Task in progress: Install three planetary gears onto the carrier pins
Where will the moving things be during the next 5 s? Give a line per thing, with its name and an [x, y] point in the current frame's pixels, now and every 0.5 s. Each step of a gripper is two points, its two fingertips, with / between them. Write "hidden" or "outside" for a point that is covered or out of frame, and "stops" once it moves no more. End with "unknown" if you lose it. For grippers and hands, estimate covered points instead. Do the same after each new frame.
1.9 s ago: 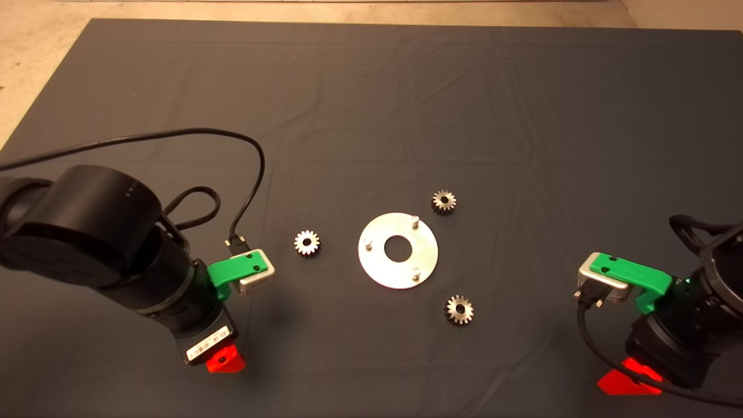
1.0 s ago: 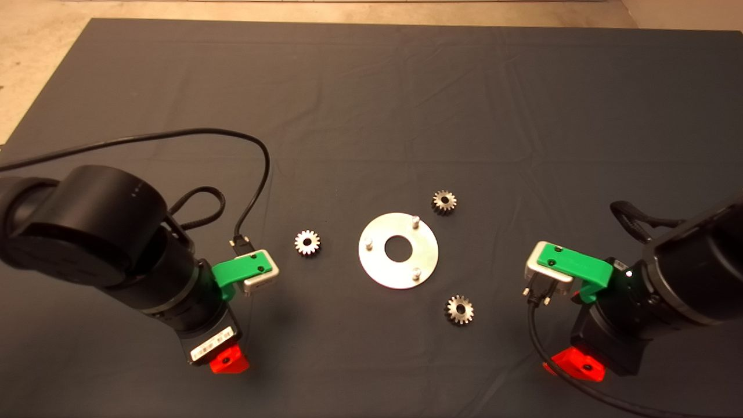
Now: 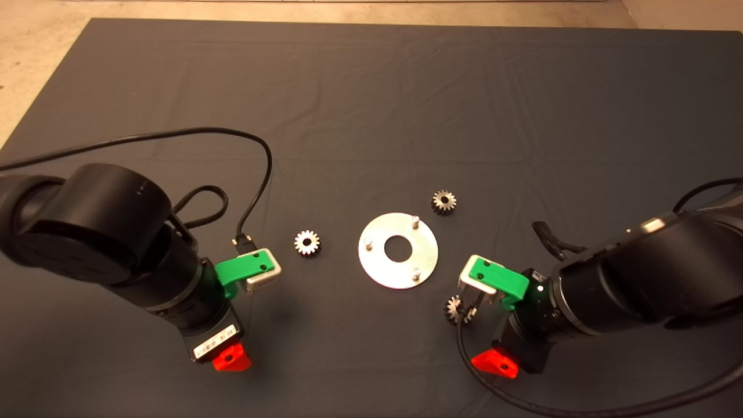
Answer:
robot's right gripper: [478, 361]/[502, 306] [462, 341]/[486, 289] [458, 350]/[479, 297] [455, 341]/[475, 289] [454, 331]/[472, 281] [455, 337]/[473, 286] [458, 340]/[474, 288] [458, 337]/[474, 290] [459, 341]/[472, 298] [460, 338]/[471, 301] [457, 330]/[467, 299]

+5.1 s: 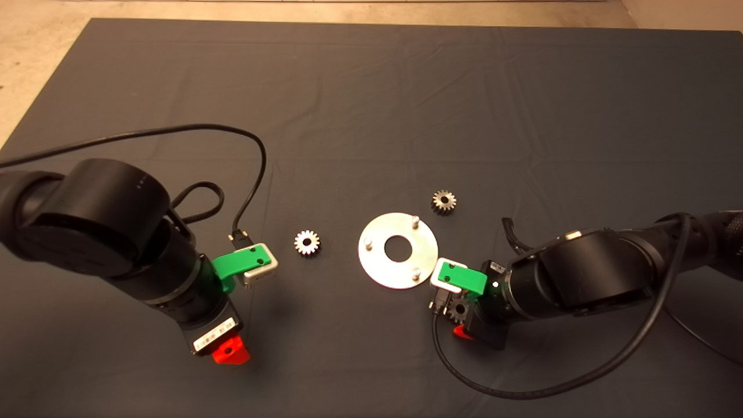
small steel gear: [460, 310] [460, 310] [460, 310] [460, 310] [460, 310] [460, 310] [461, 309] [466, 285] [455, 281] [436, 279] [425, 268]
robot's left gripper: [214, 302]/[244, 354] [213, 301]/[243, 353] [213, 299]/[243, 351] [213, 299]/[243, 351] [213, 295]/[243, 347] [213, 292]/[243, 343] [216, 290]/[245, 342] [225, 288]/[254, 340] [235, 287]/[263, 340] [238, 284]/[266, 338] [234, 280]/[263, 332]
robot's right gripper: [457, 329]/[467, 297] [458, 326]/[467, 298] [458, 326]/[466, 300] [459, 325]/[466, 302] [459, 324]/[466, 303] [459, 324]/[466, 304] [460, 324]/[466, 304] [466, 293]/[474, 274] [454, 299]/[462, 279] [436, 295]/[444, 274] [427, 284]/[436, 265]

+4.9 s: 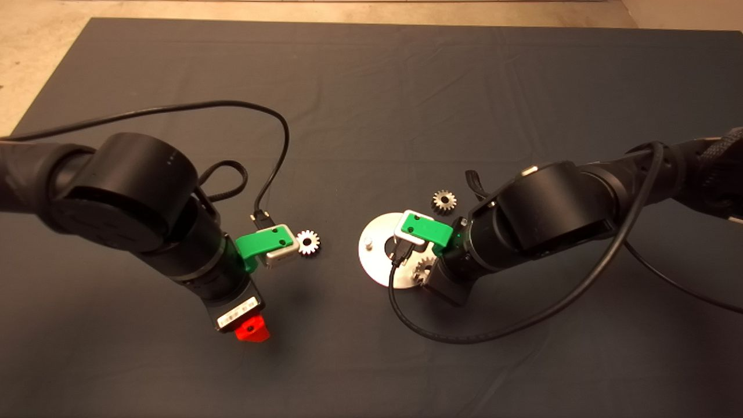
robot's left gripper: [235, 280]/[264, 332] [233, 279]/[263, 331] [233, 278]/[262, 329] [233, 276]/[262, 327] [232, 272]/[262, 324] [231, 268]/[262, 319] [231, 266]/[261, 317] [230, 263]/[261, 314] [229, 262]/[260, 313] [228, 258]/[260, 309] [228, 256]/[260, 306]
robot's right gripper: [427, 285]/[436, 266] [422, 279]/[432, 261] [419, 279]/[429, 260] [419, 280]/[429, 261] [418, 287]/[428, 268] [415, 284]/[425, 266] [413, 277]/[422, 259] [413, 276]/[423, 259] [416, 276]/[426, 259] stops

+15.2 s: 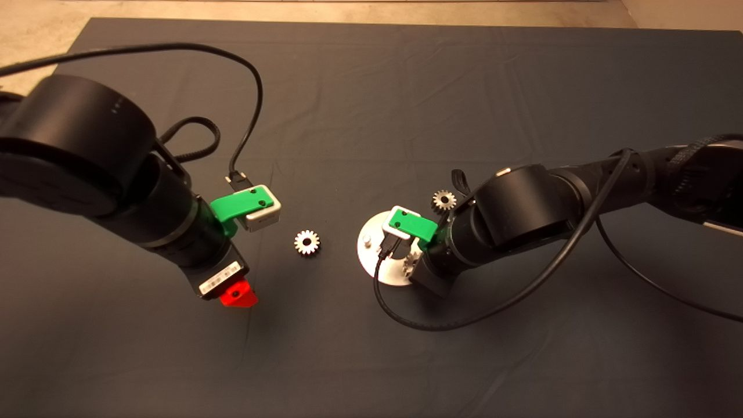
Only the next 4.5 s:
robot's right gripper: [414, 277]/[424, 260] [413, 278]/[422, 261] [413, 283]/[423, 266] [413, 286]/[423, 269] [413, 288]/[423, 269] [411, 290]/[424, 266] [415, 273]/[429, 249] [436, 255]/[450, 232] [445, 232]/[460, 212] [458, 211]/[473, 193]

